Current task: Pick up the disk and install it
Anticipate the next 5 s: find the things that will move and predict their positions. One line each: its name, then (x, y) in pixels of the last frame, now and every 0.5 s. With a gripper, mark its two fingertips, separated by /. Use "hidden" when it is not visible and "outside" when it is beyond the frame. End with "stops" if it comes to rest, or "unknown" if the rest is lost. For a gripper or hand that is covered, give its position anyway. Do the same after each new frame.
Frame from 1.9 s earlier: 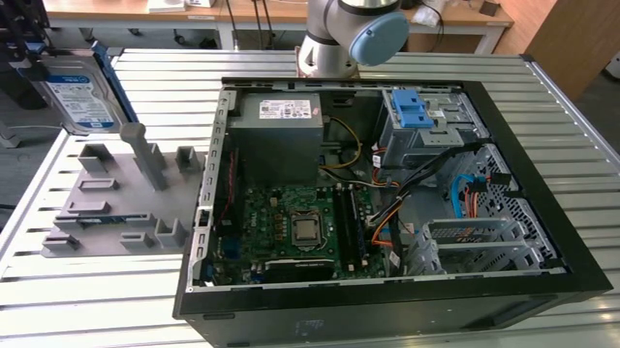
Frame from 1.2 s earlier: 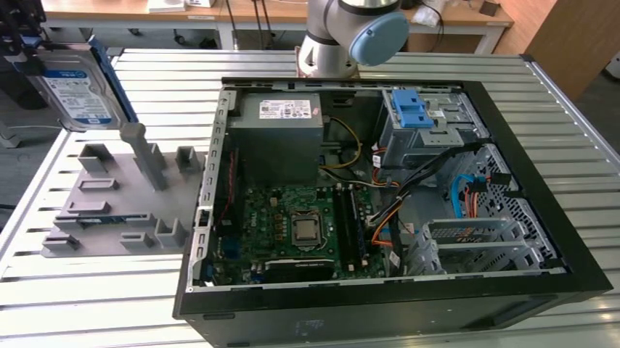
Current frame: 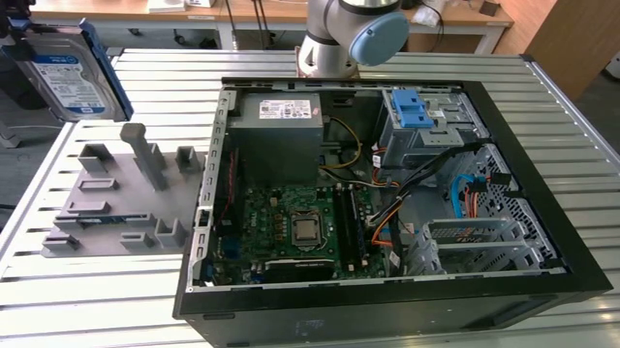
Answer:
hard disk in blue caddy: (73, 73) (69, 68) (65, 62) (61, 55) (56, 48) (53, 42) (49, 35) (46, 28) (43, 24) (40, 20) (38, 16)
gripper: (39, 51)/(29, 63) (35, 45)/(24, 57) (30, 38)/(19, 49) (25, 30)/(13, 42) (20, 23)/(8, 34) (15, 15)/(2, 27) (9, 8)/outside (4, 0)/outside outside outside outside

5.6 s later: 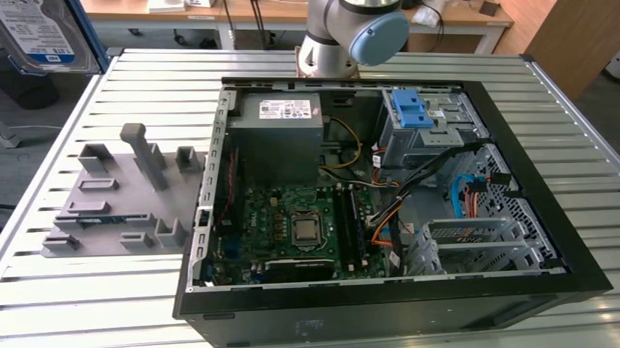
hard disk in blue caddy: (35, 12) (33, 12) (30, 14) (27, 17) (26, 20) (26, 22) (26, 24) (26, 27) (29, 30) (33, 34) (36, 37)

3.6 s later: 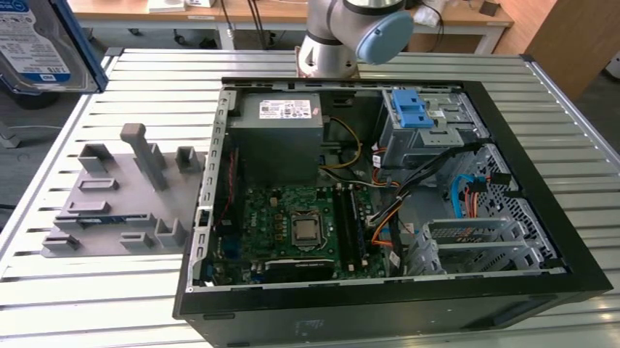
hard disk in blue caddy: (26, 27) (30, 31) (33, 34) (37, 38) (41, 42) (44, 44) (48, 45) (50, 49) (51, 52) (53, 55) (62, 56)
gripper: outside outside outside outside outside outside (2, 14)/outside (3, 17)/outside (3, 20)/outside (7, 23)/outside (16, 25)/(1, 40)

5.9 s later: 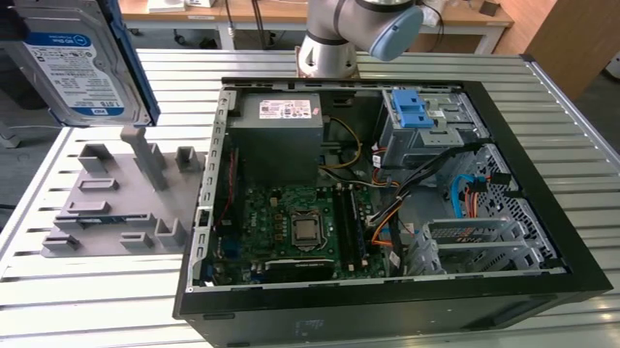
hard disk in blue caddy: (77, 59) (82, 59) (87, 59) (88, 59) (90, 59) (91, 59) (92, 59) (94, 59) stops
gripper: (34, 27)/(19, 43) (41, 27)/(26, 43) (46, 27)/(32, 43) (47, 27)/(33, 43) (49, 27)/(35, 43) (50, 27)/(37, 43) (52, 27)/(38, 43) (53, 27)/(40, 43) (55, 27)/(41, 43) stops

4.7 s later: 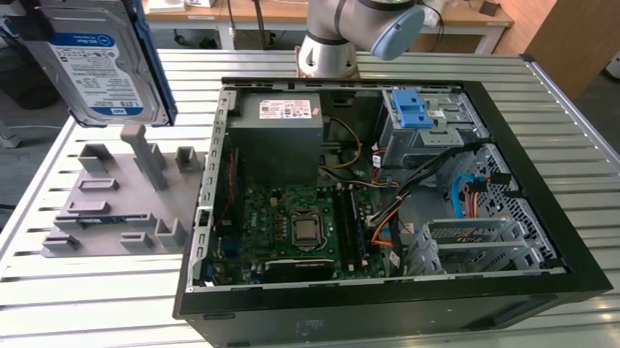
hard disk in blue caddy: (97, 59) (98, 59) (100, 59) (101, 59) (102, 59) (104, 59) (106, 59) (107, 59) (110, 59) (112, 59) (118, 59)
gripper: (57, 27)/(43, 43) (58, 27)/(45, 43) (60, 27)/(47, 43) (62, 27)/(49, 43) (64, 27)/(51, 43) (65, 27)/(52, 43) (67, 27)/(54, 43) (68, 27)/(56, 43) (71, 27)/(58, 43) (74, 27)/(61, 43) (80, 27)/(68, 43)

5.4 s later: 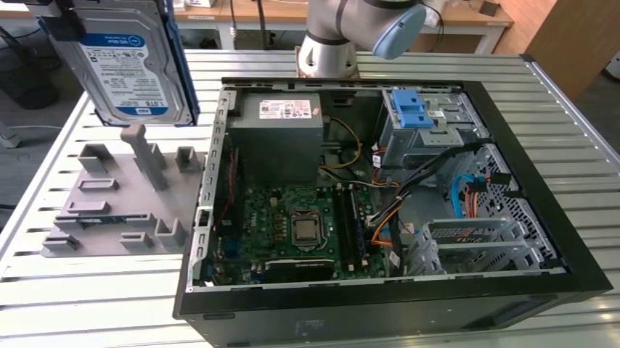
hard disk in blue caddy: (123, 59) (129, 59) (135, 60) (138, 61) (141, 62) (143, 63) (151, 66) (163, 67) (179, 67) (192, 67) (203, 67)
gripper: (87, 27)/(75, 43) (94, 28)/(83, 43) (99, 28)/(89, 43) (103, 28)/(93, 43) (107, 28)/(97, 43) (109, 30)/(99, 46) (115, 34)/(105, 49) (131, 34)/(122, 50) (149, 35)/(141, 50) (162, 35)/(155, 51) (175, 36)/(168, 51)

